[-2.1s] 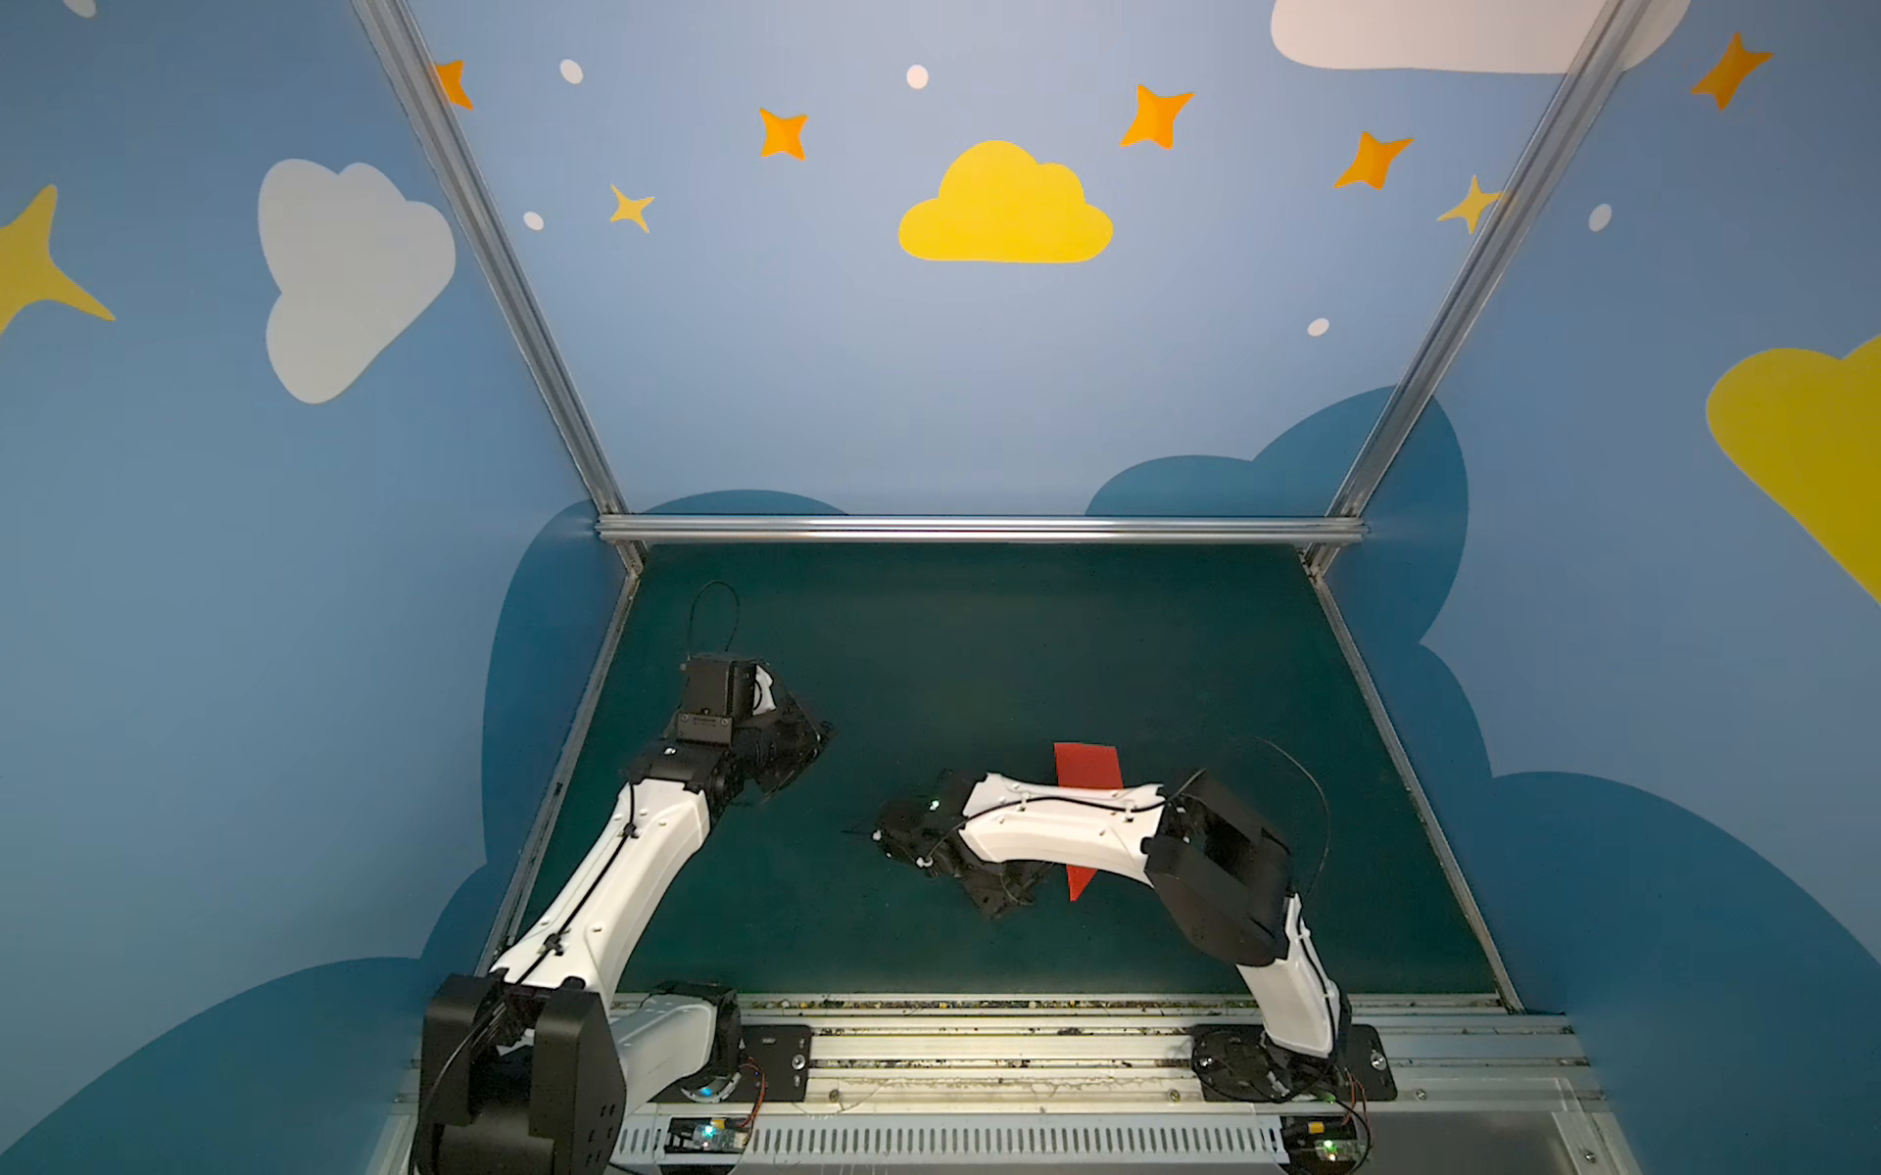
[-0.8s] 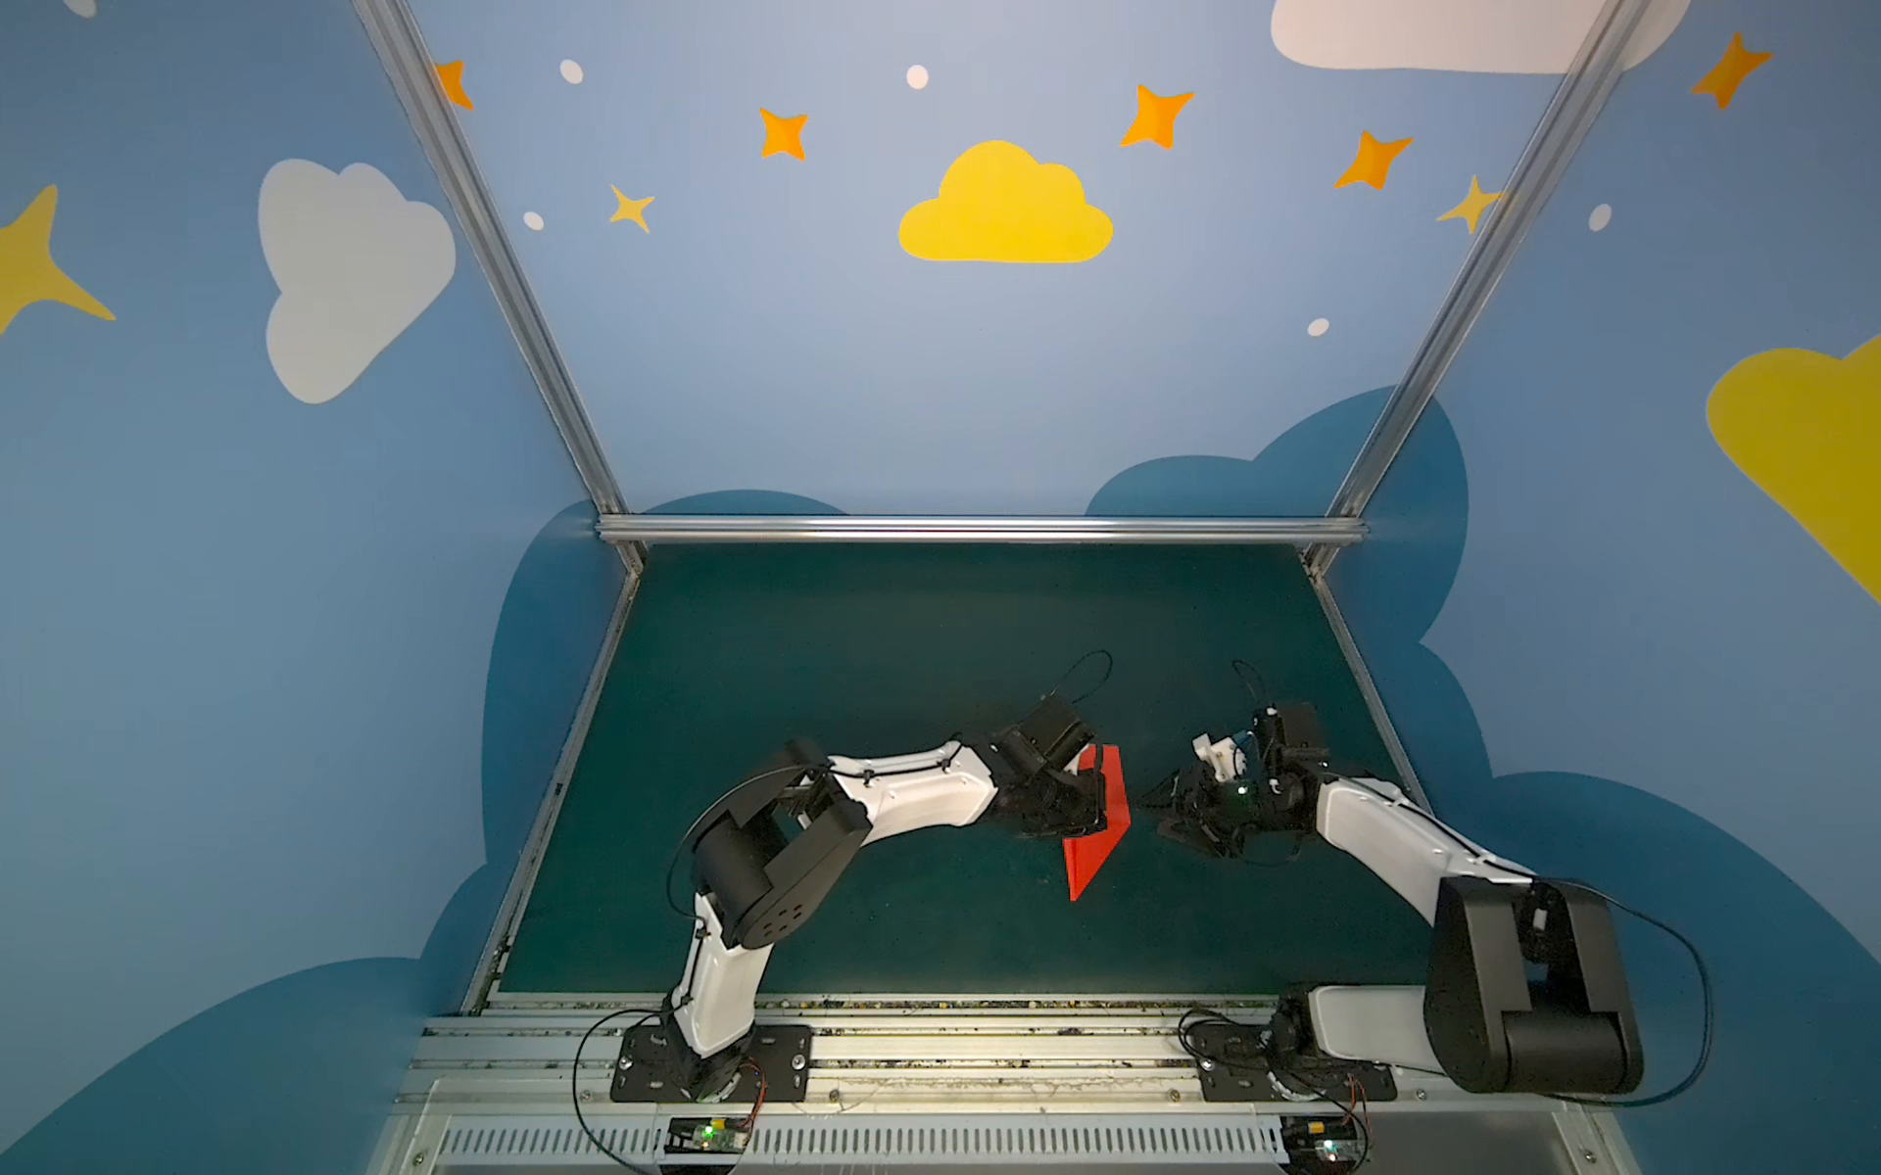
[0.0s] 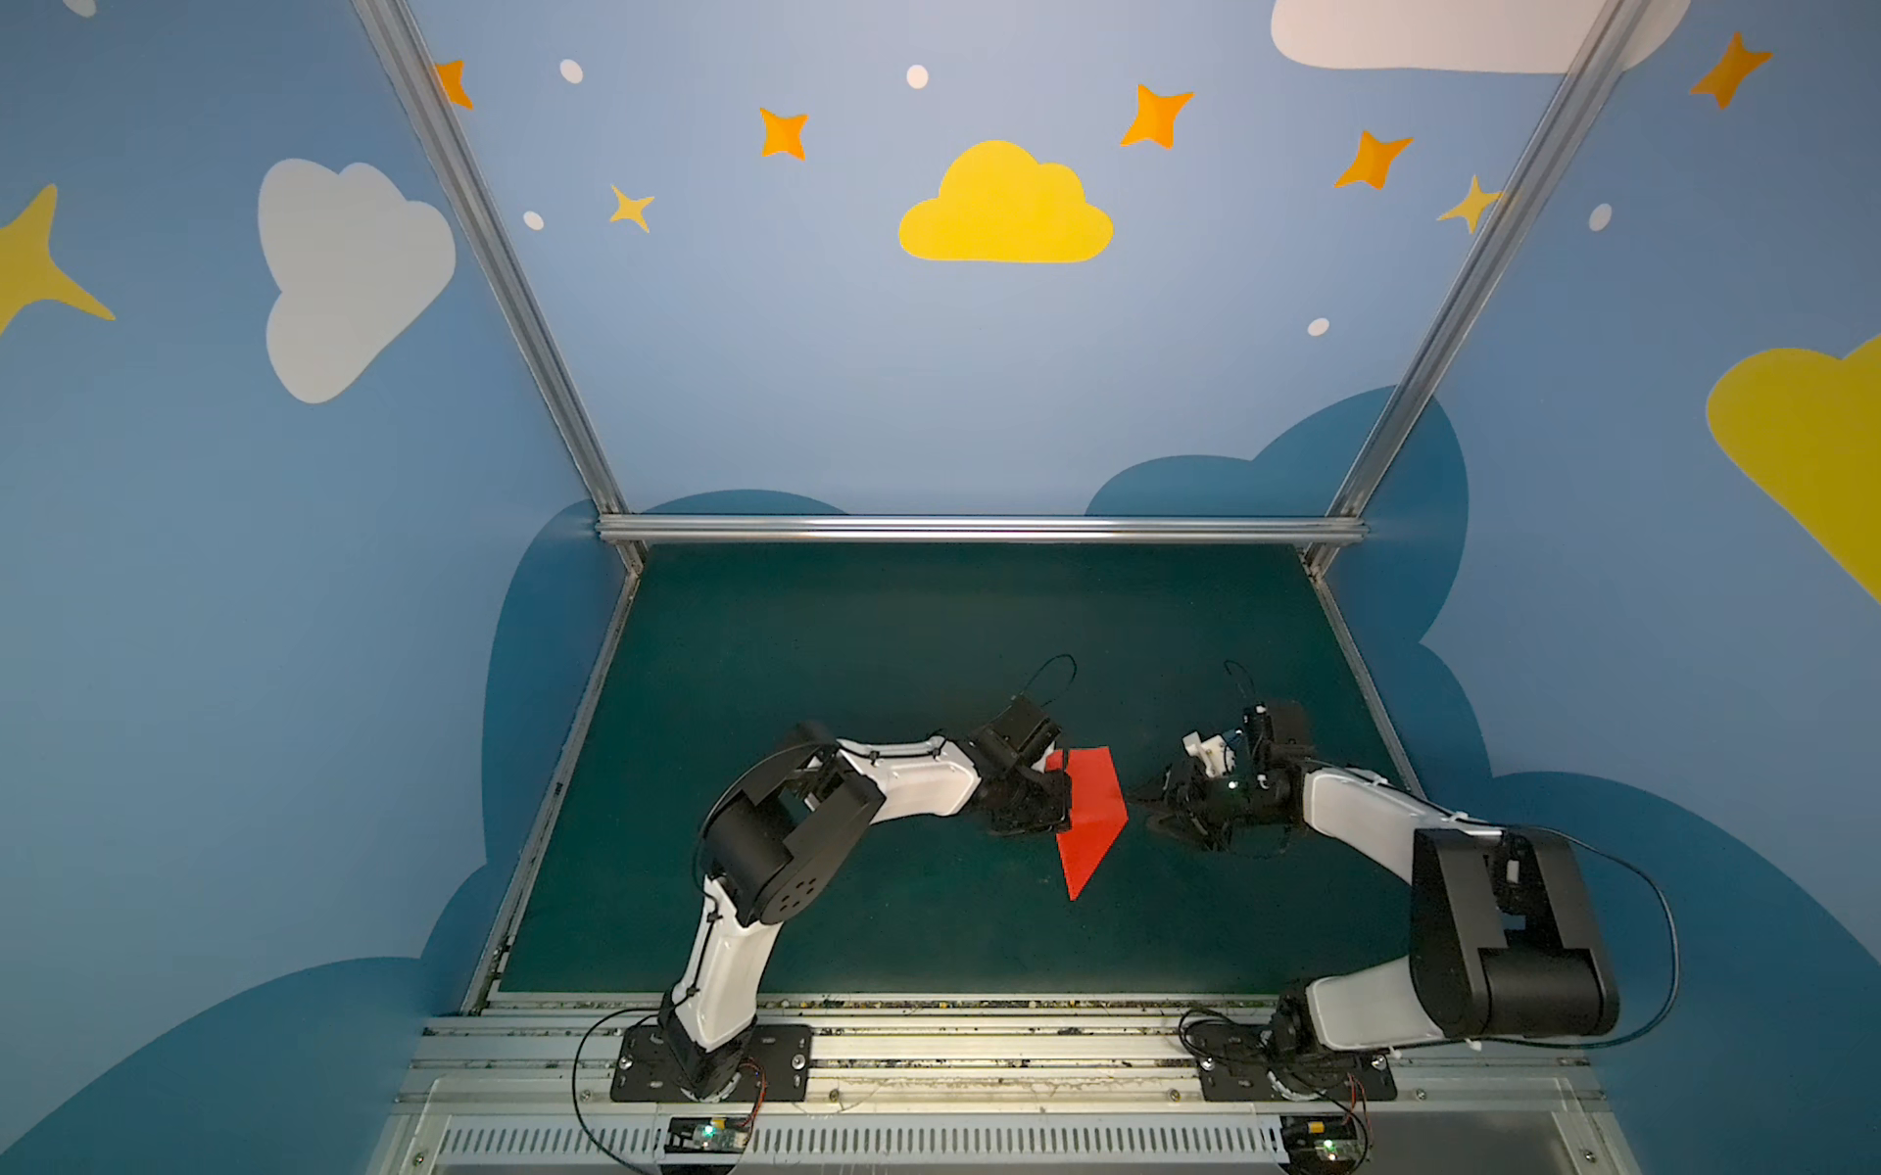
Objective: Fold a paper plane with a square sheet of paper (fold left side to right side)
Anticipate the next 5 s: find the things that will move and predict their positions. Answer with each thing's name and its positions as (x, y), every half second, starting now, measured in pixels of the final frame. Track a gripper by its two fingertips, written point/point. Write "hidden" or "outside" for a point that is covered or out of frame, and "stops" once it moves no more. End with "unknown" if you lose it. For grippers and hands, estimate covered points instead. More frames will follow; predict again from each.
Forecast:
red folded paper: (1087, 811) (1087, 811) (1083, 815) (1073, 825) (1073, 837) (1061, 825) (1056, 825) (1055, 825) stops
left gripper: (1070, 814)/(1067, 822) (1067, 814)/(1064, 822) (1063, 799)/(1058, 809) (1052, 764)/(1043, 775) (1035, 849)/(1029, 861) (1070, 864)/(1061, 878) (1087, 861)/(1081, 873) (1092, 862)/(1086, 874) (1089, 864)/(1083, 876) (1086, 866)/(1080, 878) (1056, 874)/(1049, 887)
right gripper: (1132, 799)/(1146, 822) (1114, 802)/(1132, 822) (1109, 806)/(1124, 822) (1111, 822)/(1114, 828) (1105, 846)/(1108, 852) (1099, 828)/(1102, 837) (1094, 823)/(1097, 832) (1093, 822)/(1096, 831) (1093, 822)/(1096, 831) (1093, 822)/(1096, 831) (1108, 817)/(1112, 830)

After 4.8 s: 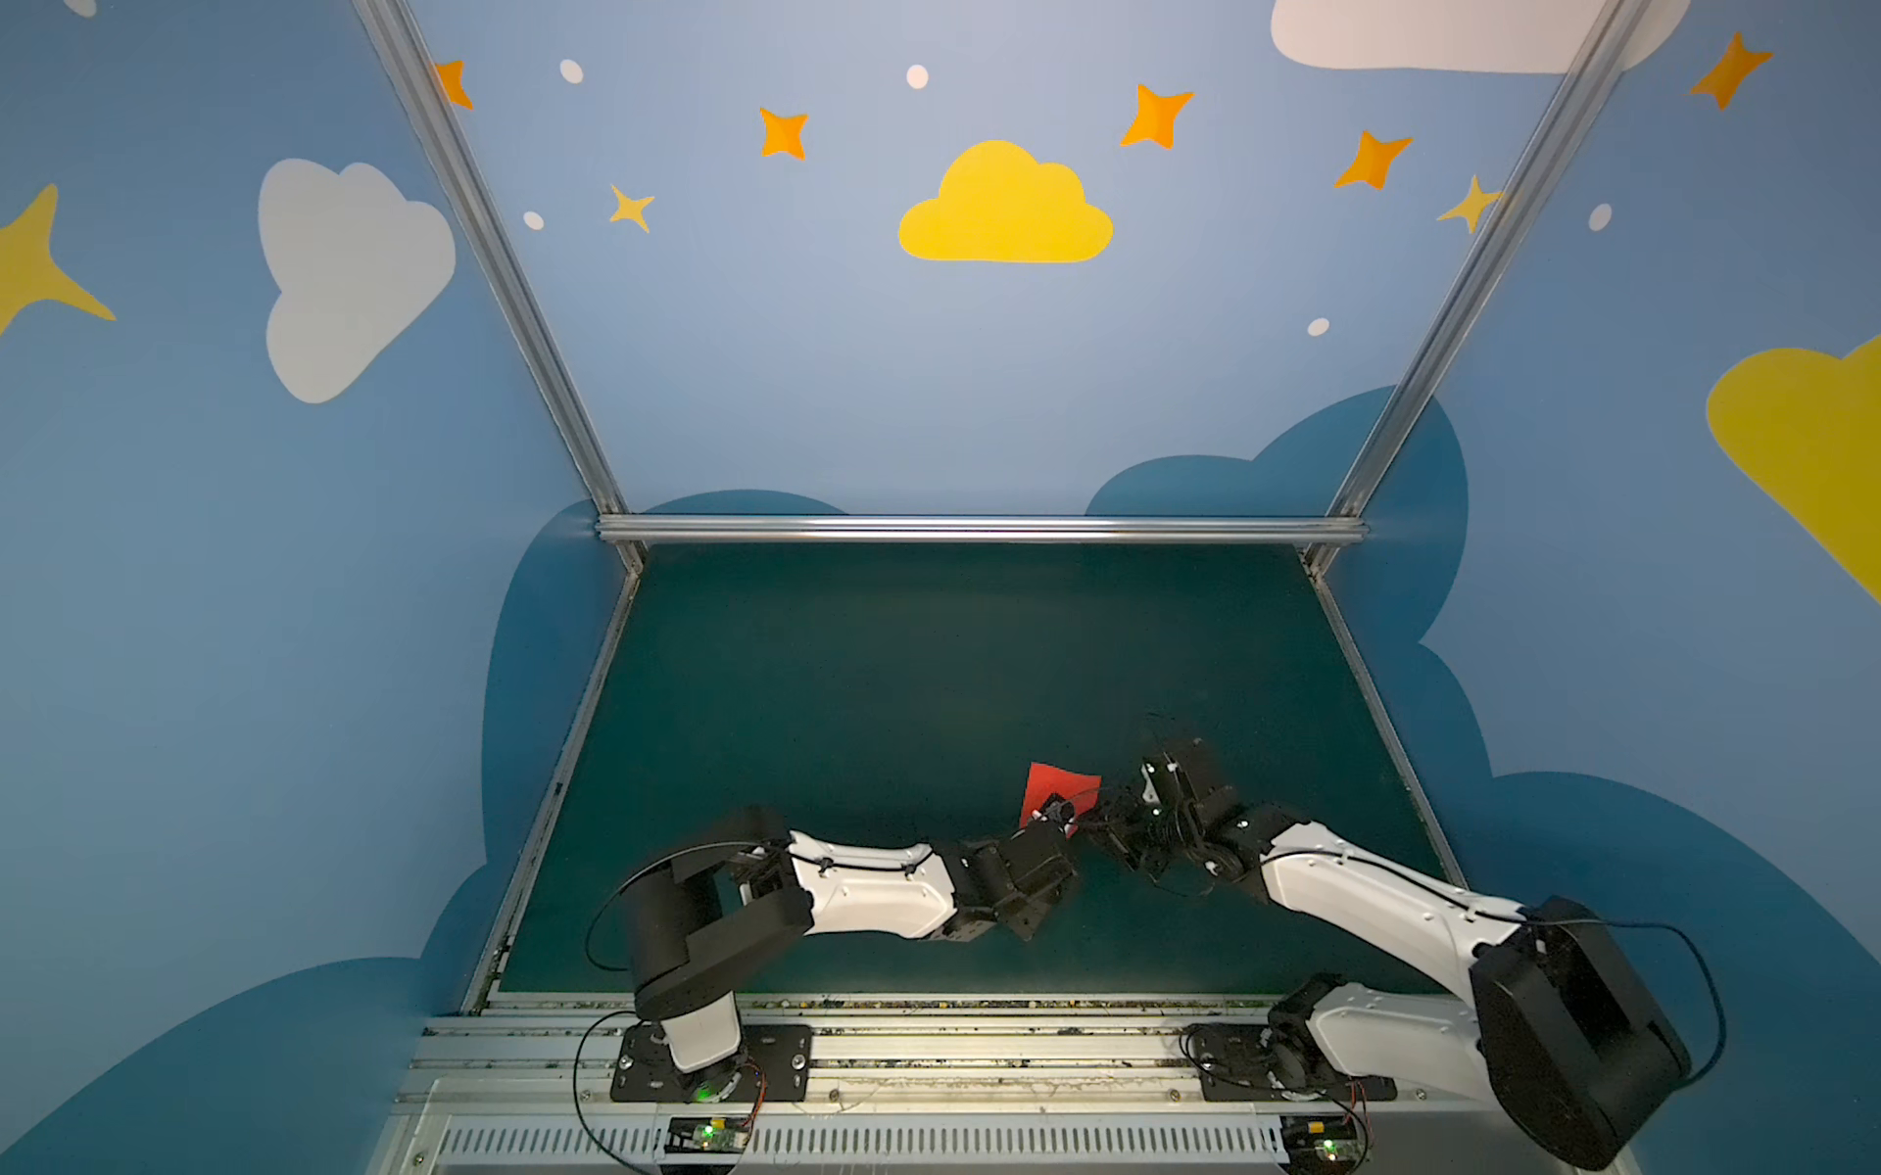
red folded paper: (1046, 825) (1032, 820) (1023, 818) (1016, 817) stops
left gripper: (1076, 869)/(1070, 881) (1026, 881)/(1017, 896) (1011, 883)/(1004, 896) (998, 884)/(992, 895) (991, 881)/(985, 893) (989, 881)/(983, 893) (988, 881)/(982, 893) (986, 881)/(980, 893) (979, 876)/(973, 889) (988, 864)/(979, 883) (1008, 850)/(992, 879)
right gripper: (1096, 825)/(1099, 834) (1126, 805)/(1132, 822) (1095, 818)/(1101, 832) (1062, 827)/(1068, 839) (1026, 822)/(1032, 831) (1014, 821)/(1018, 830) (1004, 821)/(1008, 829) stops

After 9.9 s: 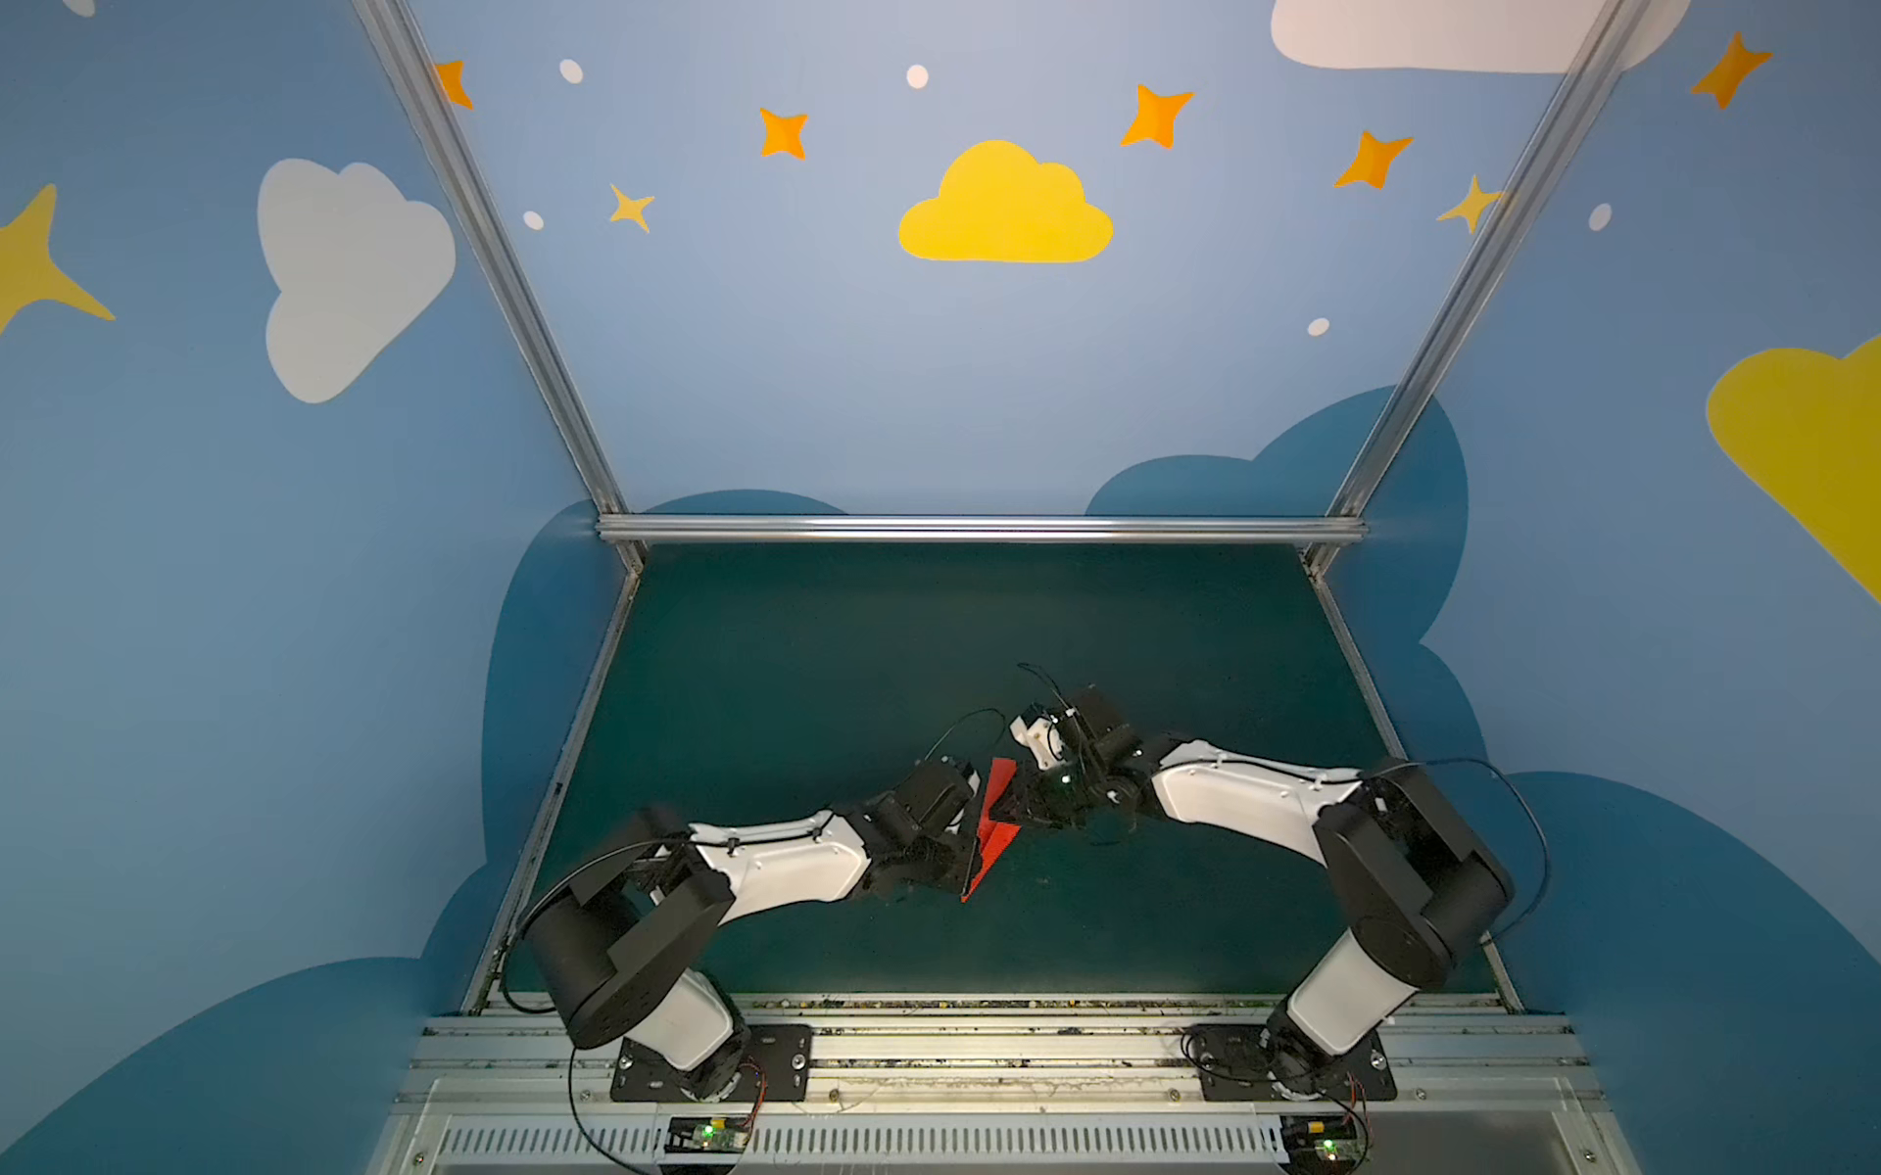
left gripper: (976, 864)/(964, 890) (976, 864)/(965, 890) (976, 864)/(967, 890) (977, 864)/(967, 890) (978, 864)/(967, 890) (975, 862)/(965, 889) (980, 858)/(968, 887) (981, 854)/(969, 884) (973, 869)/(963, 900) (964, 899)/(955, 931) (935, 893)/(932, 925)

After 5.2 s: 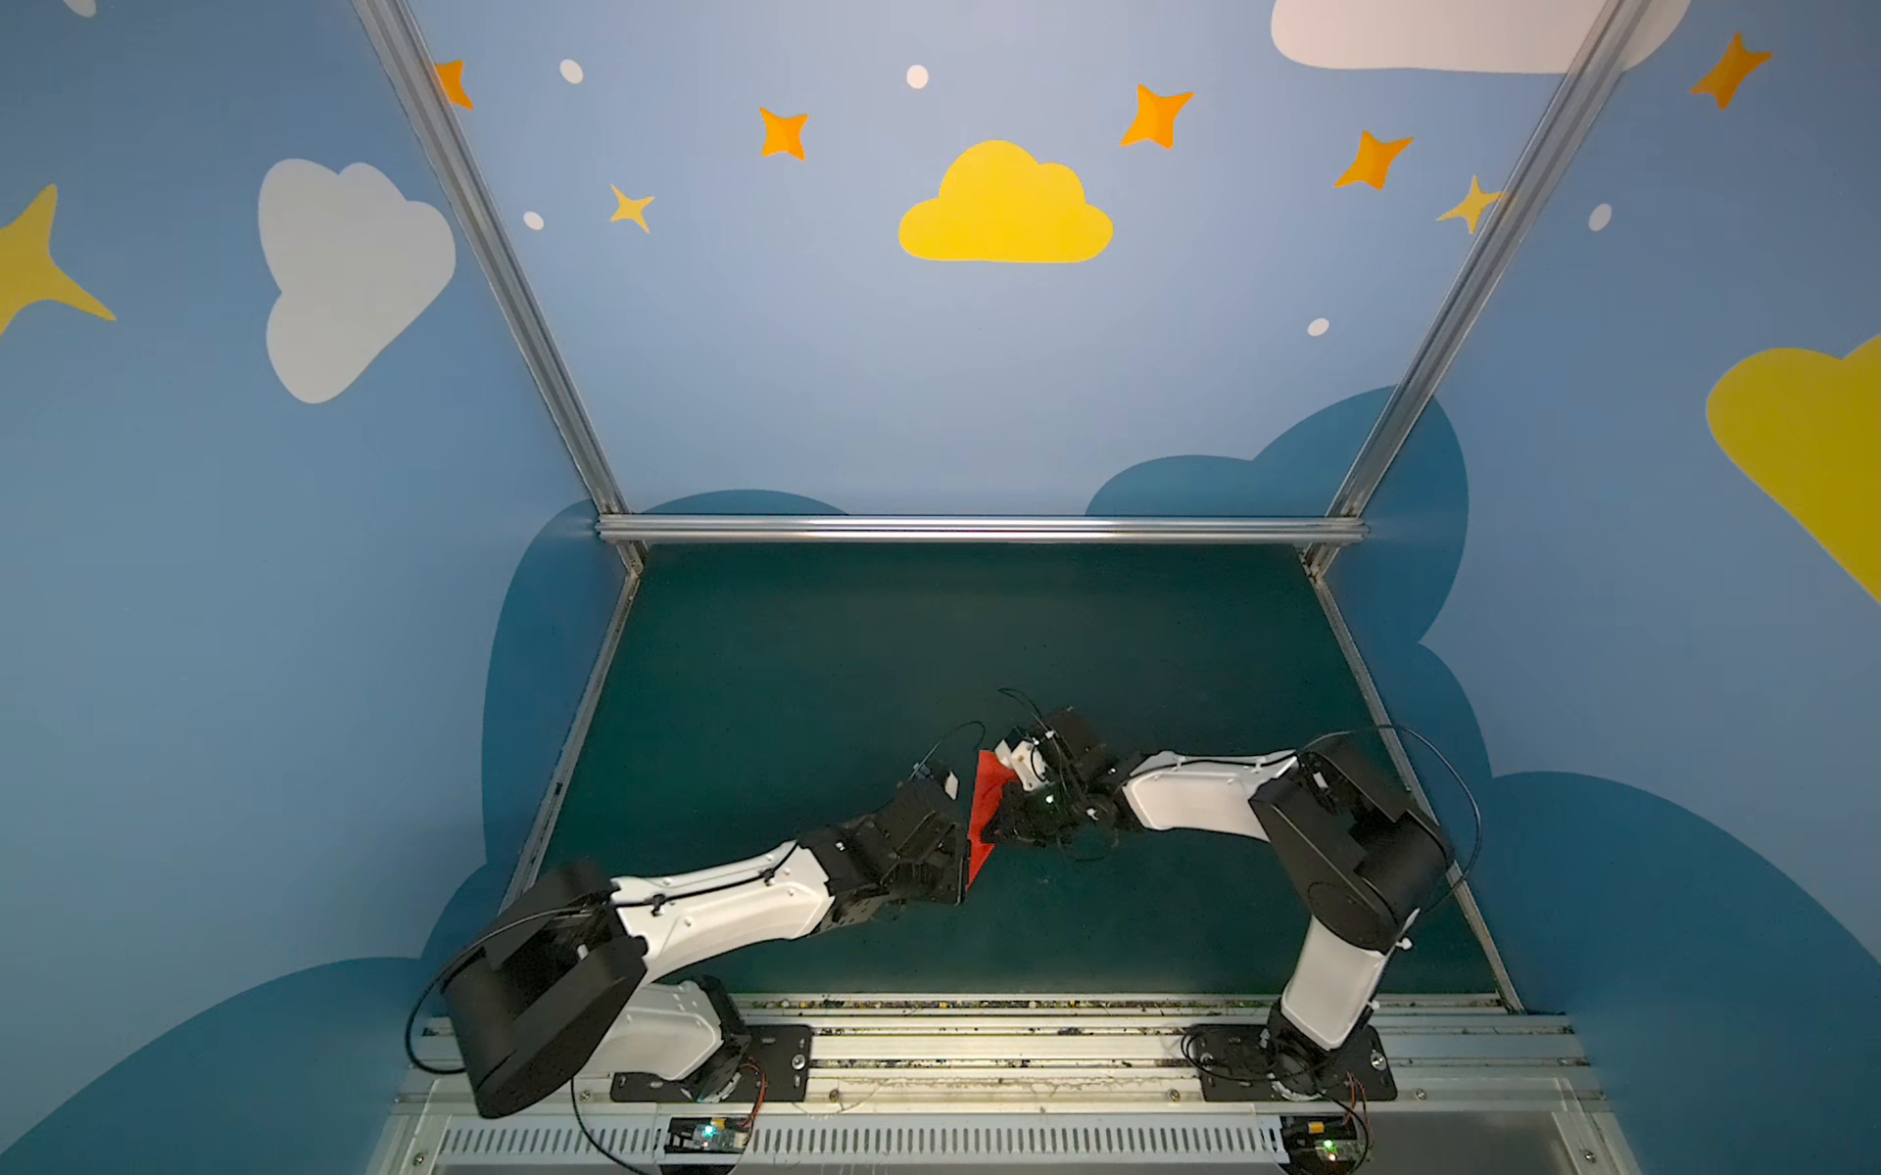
right gripper: (982, 831)/(988, 840) (984, 831)/(989, 840) (983, 831)/(989, 840) (982, 831)/(988, 840) (985, 831)/(991, 840) (988, 829)/(993, 838) (1031, 805)/(1037, 814) (1007, 827)/(1013, 836) (991, 826)/(997, 835) (1013, 809)/(1019, 818) (1035, 788)/(1041, 797)

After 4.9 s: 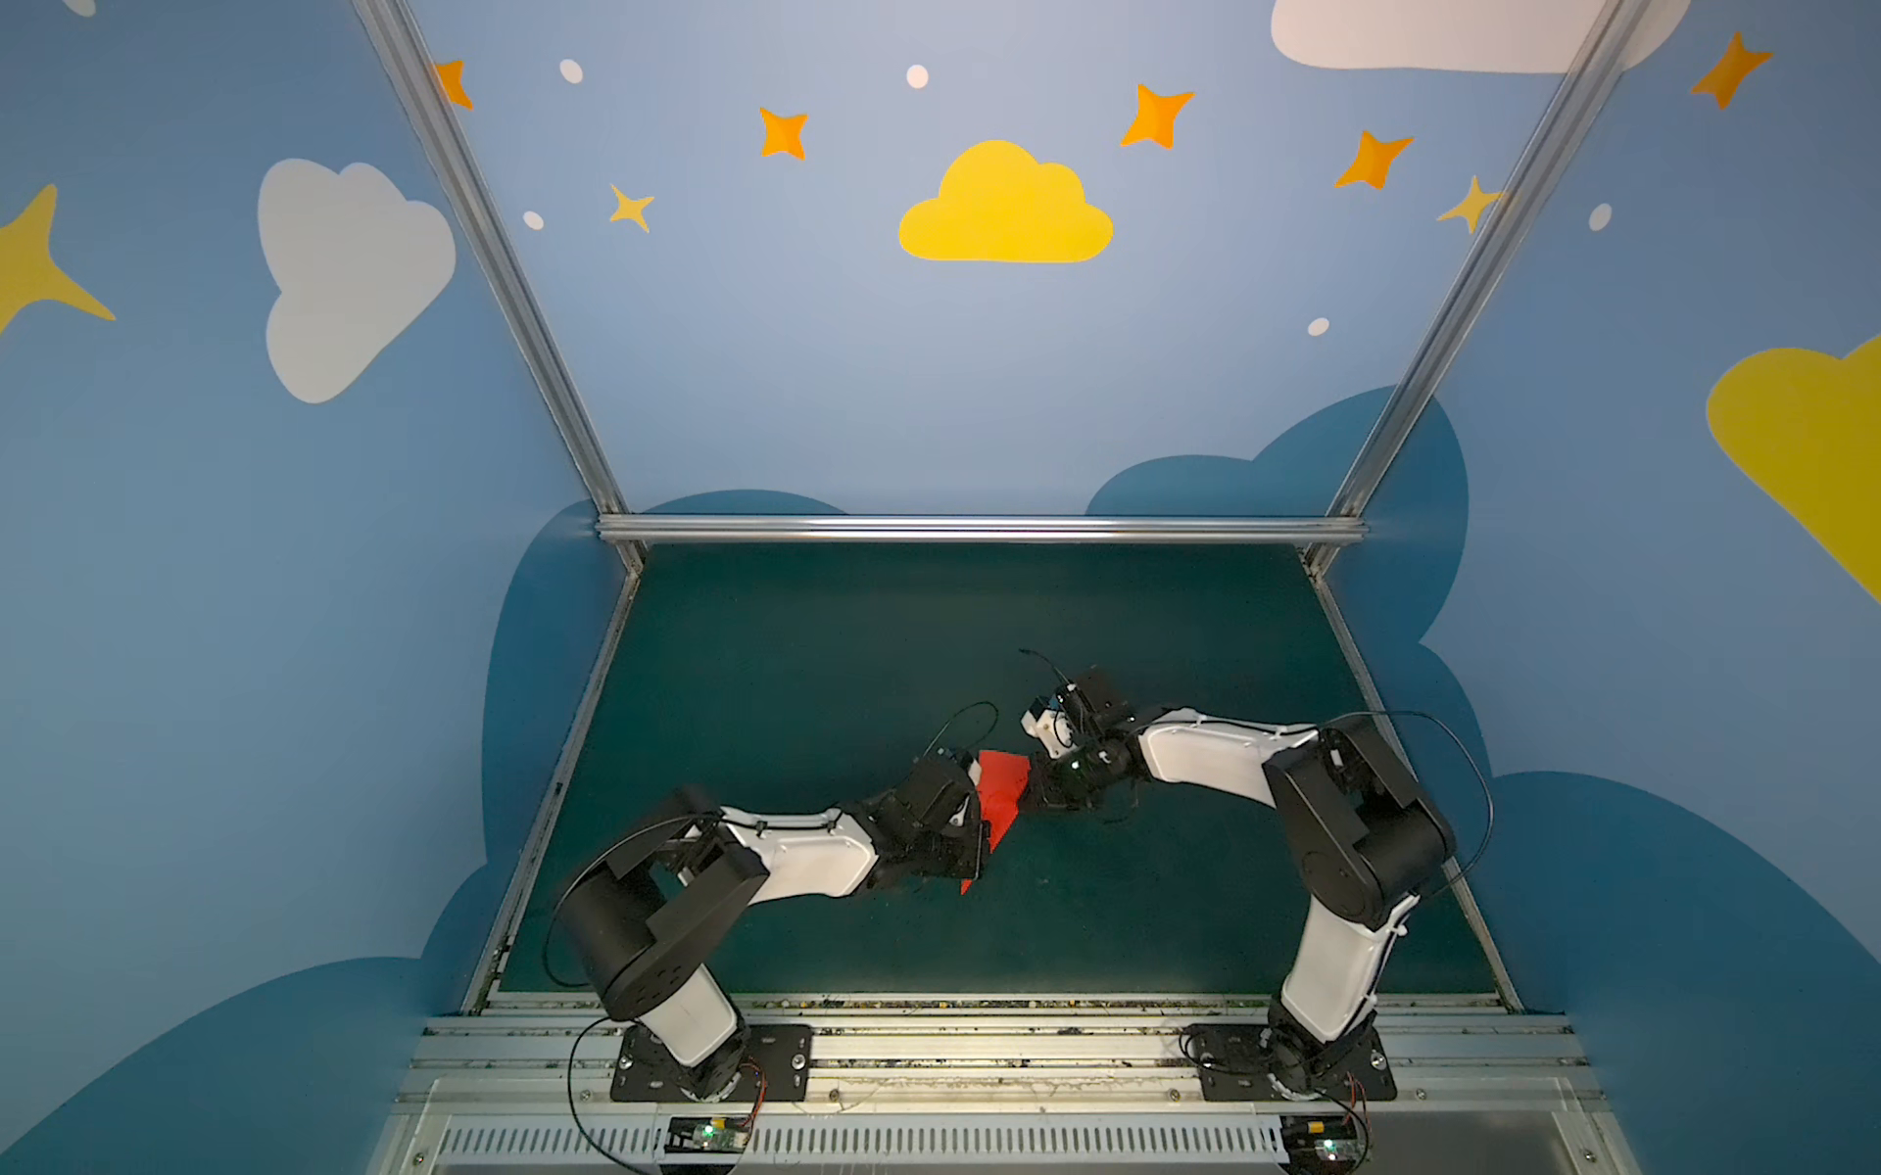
left gripper: (985, 849)/(979, 875) (985, 849)/(979, 875) (983, 849)/(978, 876) (983, 849)/(977, 877) (980, 852)/(974, 882) (976, 872)/(970, 902) (963, 887)/(955, 916) (966, 877)/(958, 906) (971, 860)/(964, 889) (974, 849)/(968, 879) (965, 867)/(957, 896)

